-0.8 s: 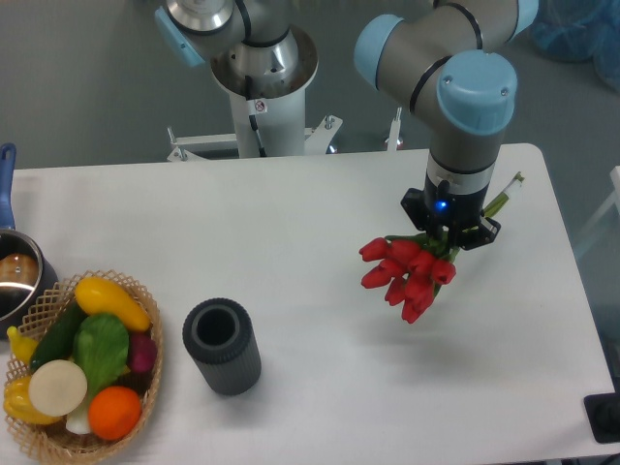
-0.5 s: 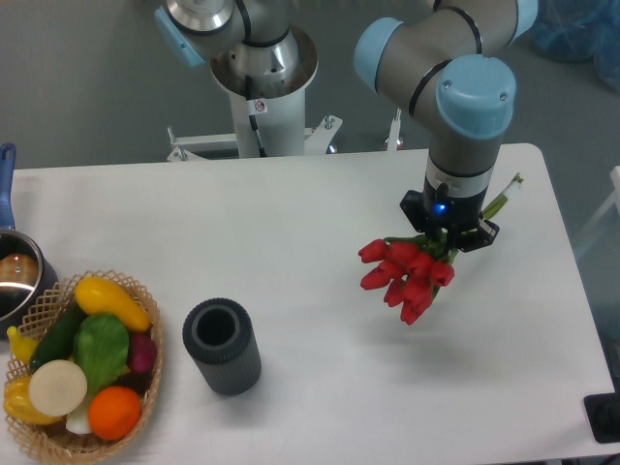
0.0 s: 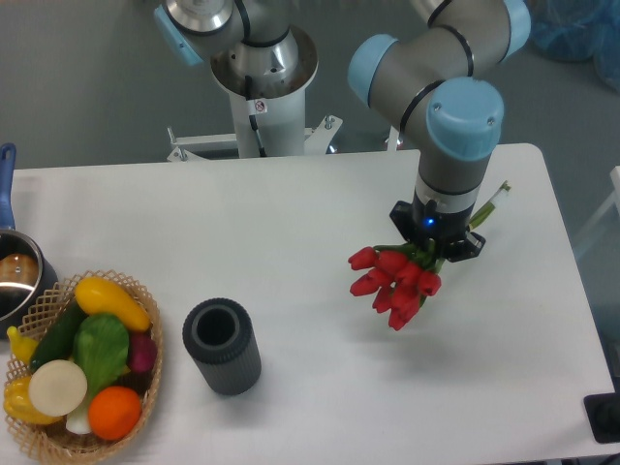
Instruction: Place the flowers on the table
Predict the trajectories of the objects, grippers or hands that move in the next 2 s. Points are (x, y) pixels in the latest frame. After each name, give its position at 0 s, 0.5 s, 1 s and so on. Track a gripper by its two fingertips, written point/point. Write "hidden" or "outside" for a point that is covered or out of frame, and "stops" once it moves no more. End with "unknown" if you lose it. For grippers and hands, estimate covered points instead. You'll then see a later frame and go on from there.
red tulip bouquet: (417, 265) (385, 288) (357, 307) (349, 321) (349, 324)
gripper: (432, 260)/(430, 259) (399, 276)/(397, 275) (371, 307)/(364, 304) (372, 317)/(345, 302) (401, 318)/(352, 294)

